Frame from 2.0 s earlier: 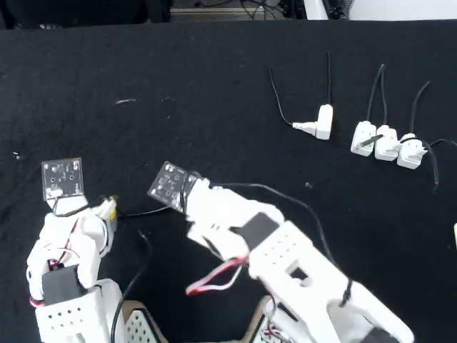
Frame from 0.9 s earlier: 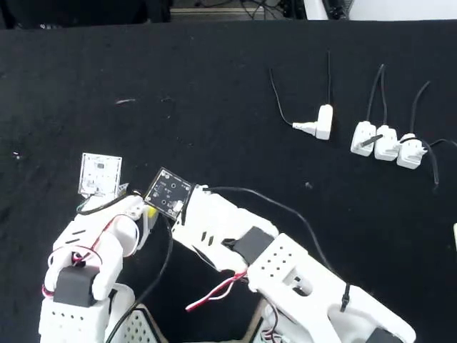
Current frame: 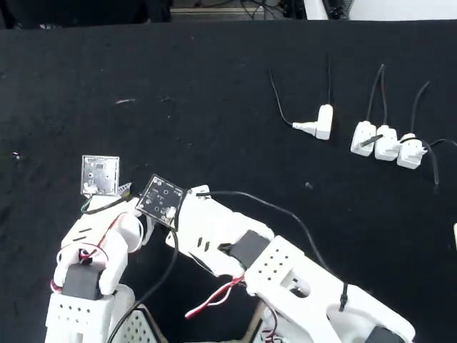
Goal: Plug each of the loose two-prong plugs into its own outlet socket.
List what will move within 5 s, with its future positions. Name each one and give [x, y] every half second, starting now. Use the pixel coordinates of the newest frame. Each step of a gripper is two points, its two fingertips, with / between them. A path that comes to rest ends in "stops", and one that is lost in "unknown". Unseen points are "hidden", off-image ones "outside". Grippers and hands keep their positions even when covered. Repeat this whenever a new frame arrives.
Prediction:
left gripper: [131, 186]/[158, 193] [127, 186]/[155, 189] [123, 186]/[153, 185] [119, 186]/[150, 182] [123, 187]/[154, 183] [127, 188]/[157, 185] [129, 188]/[159, 186] [128, 188]/[159, 185] [128, 186]/[158, 183] [126, 183]/[157, 180] [125, 188]/[156, 184]
right gripper: [171, 214]/[180, 202] [169, 215]/[178, 204] [168, 217]/[177, 205] [166, 218]/[175, 207] [164, 219]/[173, 208] [163, 221]/[172, 209] [162, 222]/[172, 210] [163, 221]/[172, 210] [163, 221]/[172, 210] [162, 221]/[171, 210] [172, 222]/[180, 211]

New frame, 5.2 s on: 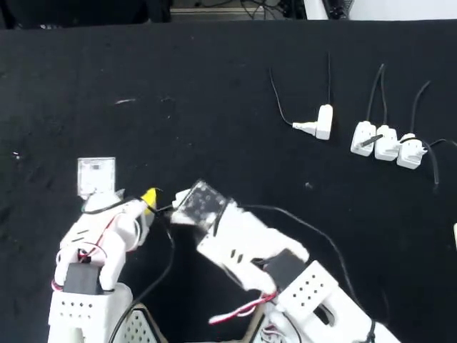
left gripper: [124, 191]/[155, 188] [105, 202]/[135, 202] [104, 202]/[134, 202] [94, 205]/[124, 201] [94, 205]/[124, 201] [94, 205]/[124, 201] [94, 205]/[124, 201] [104, 196]/[135, 192] [120, 180]/[152, 177] [131, 168]/[164, 164] [123, 169]/[156, 163]
right gripper: [179, 222]/[186, 211] [187, 219]/[195, 207] [190, 216]/[198, 204] [195, 209]/[203, 198] [195, 208]/[203, 196] [195, 209]/[203, 197] [197, 209]/[205, 198] [193, 206]/[201, 195] [183, 202]/[191, 191] [174, 199]/[182, 187] [167, 198]/[176, 186]

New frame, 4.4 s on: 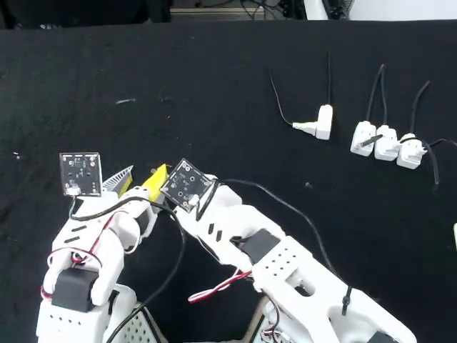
white two-prong plug with black cord: hidden hidden [163, 191] [162, 190] [160, 191] [160, 191] [160, 192] [177, 185] [199, 176] [201, 182] [202, 182]
left gripper: [133, 168]/[166, 164] [125, 169]/[158, 163] [117, 170]/[149, 162] [115, 169]/[147, 161] [114, 169]/[145, 161] [114, 169]/[146, 161] [114, 169]/[146, 161] [98, 178]/[129, 169] [78, 194]/[109, 184] [86, 211]/[115, 208] [86, 212]/[116, 209]
right gripper: [175, 199]/[184, 187] [168, 198]/[177, 186] [162, 198]/[171, 185] [160, 197]/[169, 184] [158, 199]/[167, 186] [158, 199]/[167, 186] [158, 199]/[168, 186] [174, 192]/[185, 180] [196, 183]/[207, 174] [195, 186]/[208, 179] [196, 187]/[209, 180]

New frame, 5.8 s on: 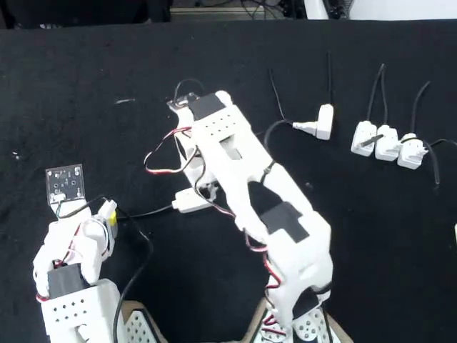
white two-prong plug with black cord: [206, 190] [204, 187] [202, 184] [202, 185] [204, 188] [203, 189] [199, 186] stops
right gripper: [200, 194]/[214, 187] [198, 191]/[211, 185] [195, 188]/[209, 182] [195, 189]/[209, 182] [197, 192]/[210, 185] [197, 194]/[209, 185] [193, 190]/[205, 182] stops

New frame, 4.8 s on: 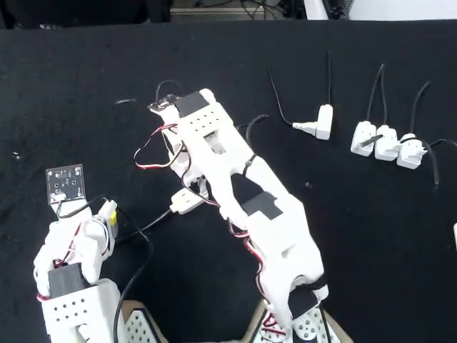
left gripper: [86, 212]/[116, 209] [86, 212]/[116, 209] [86, 212]/[116, 209] [77, 214]/[106, 208] [62, 217]/[90, 208] [59, 218]/[86, 208] [59, 218]/[86, 208] [61, 218]/[89, 209] [65, 217]/[93, 208] stops
right gripper: [192, 190]/[204, 182] [191, 191]/[203, 183] [190, 192]/[202, 184] [188, 193]/[199, 183] [186, 198]/[195, 186] [189, 192]/[198, 180] [244, 145]/[256, 139] [288, 123]/[302, 122] [293, 126]/[307, 126] [295, 125]/[309, 125] [302, 124]/[318, 126]

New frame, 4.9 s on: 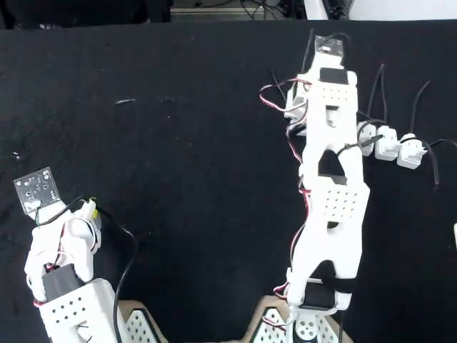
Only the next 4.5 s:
white two-prong plug with black cord: hidden [278, 127] [269, 130] [269, 130] hidden [269, 130] stops
left gripper: [68, 216]/[96, 207] [68, 216]/[96, 207] [68, 216]/[96, 207] [68, 216]/[97, 208] [69, 217]/[90, 209] [72, 212]/[84, 207] [85, 214]/[96, 213] [96, 220]/[107, 219] [104, 223]/[113, 223] [111, 226]/[120, 227]
right gripper: [306, 126]/[320, 127] [291, 119]/[313, 120] [284, 113]/[311, 114] [277, 113]/[305, 112] [268, 145]/[297, 141] [266, 190]/[298, 186] [264, 216]/[296, 210] [263, 227]/[294, 220] [264, 229]/[294, 223] [264, 232]/[293, 225]

